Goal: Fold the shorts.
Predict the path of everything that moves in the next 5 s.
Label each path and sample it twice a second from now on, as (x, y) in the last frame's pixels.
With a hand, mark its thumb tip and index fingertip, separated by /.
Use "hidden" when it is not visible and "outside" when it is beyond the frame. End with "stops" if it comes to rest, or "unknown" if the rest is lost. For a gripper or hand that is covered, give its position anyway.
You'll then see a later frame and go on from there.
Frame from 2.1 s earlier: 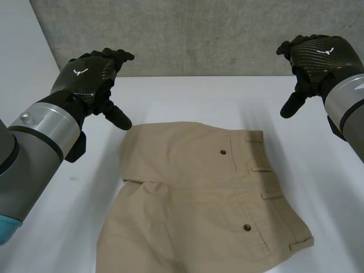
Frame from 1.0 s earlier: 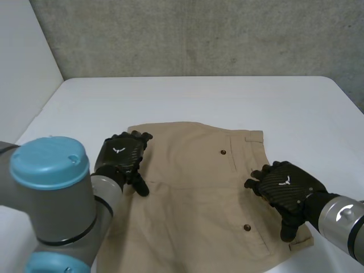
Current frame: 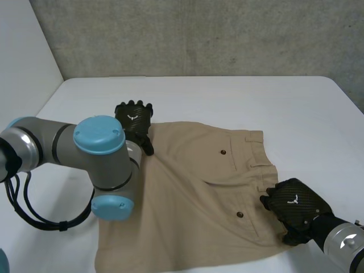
khaki shorts: (189, 198) (189, 199) (189, 199) (189, 197) (188, 187) (188, 182) (188, 182) (189, 182) (193, 174) (197, 167) (202, 153)
left black-gloved robot hand: (150, 153)/(150, 105) (146, 149)/(147, 103) (142, 145)/(144, 101) (136, 142)/(138, 93) (127, 226)/(138, 168) (130, 270)/(145, 206) (137, 264)/(149, 210) (141, 246)/(149, 208) (129, 180)/(136, 151) (117, 113)/(123, 94) (124, 101)/(129, 69)
right black-gloved robot hand: (286, 241)/(263, 201) (291, 245)/(265, 204) (295, 249)/(267, 207) (290, 225)/(274, 202) (276, 188)/(264, 166) (267, 175)/(258, 154) (267, 179)/(259, 158) (270, 175)/(260, 154) (278, 149)/(266, 128) (286, 123)/(272, 103) (282, 120)/(265, 91)

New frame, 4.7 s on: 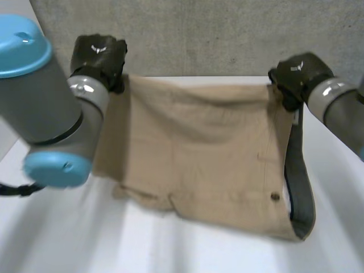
khaki shorts: (202, 154) (202, 153) (202, 152) (202, 152) (198, 154) (190, 159) (186, 161) (184, 159) (182, 158) (183, 156) (185, 155)
left black-gloved robot hand: (119, 90)/(123, 71) (127, 108)/(133, 68) (134, 140)/(141, 85) (137, 188)/(141, 148) (129, 169)/(130, 146) (119, 143)/(122, 126) (126, 142)/(130, 124) (128, 177)/(132, 150) (130, 213)/(135, 176) (137, 188)/(140, 159) (140, 177)/(143, 157)
right black-gloved robot hand: (287, 106)/(274, 85) (278, 129)/(259, 95) (275, 161)/(251, 115) (285, 198)/(262, 159) (287, 190)/(270, 164) (281, 176)/(266, 154) (259, 168)/(246, 146) (254, 165)/(244, 143) (249, 161)/(242, 140) stops

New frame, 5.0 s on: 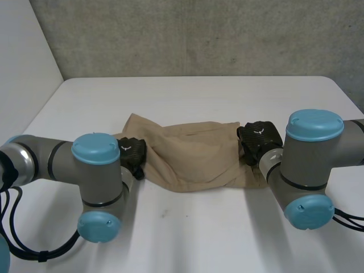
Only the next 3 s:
khaki shorts: (185, 155) (187, 152) (186, 162) (188, 188) (189, 192) stops
left black-gloved robot hand: (140, 177)/(143, 157) (134, 167)/(138, 148) (107, 183)/(115, 163) (93, 233)/(109, 203) (103, 200)/(117, 175) (103, 192)/(116, 167) (100, 194)/(113, 169)
right black-gloved robot hand: (249, 163)/(241, 141) (252, 158)/(244, 136) (270, 177)/(252, 151) (289, 216)/(260, 188) (276, 197)/(251, 171) (270, 192)/(249, 160) (273, 199)/(252, 167)

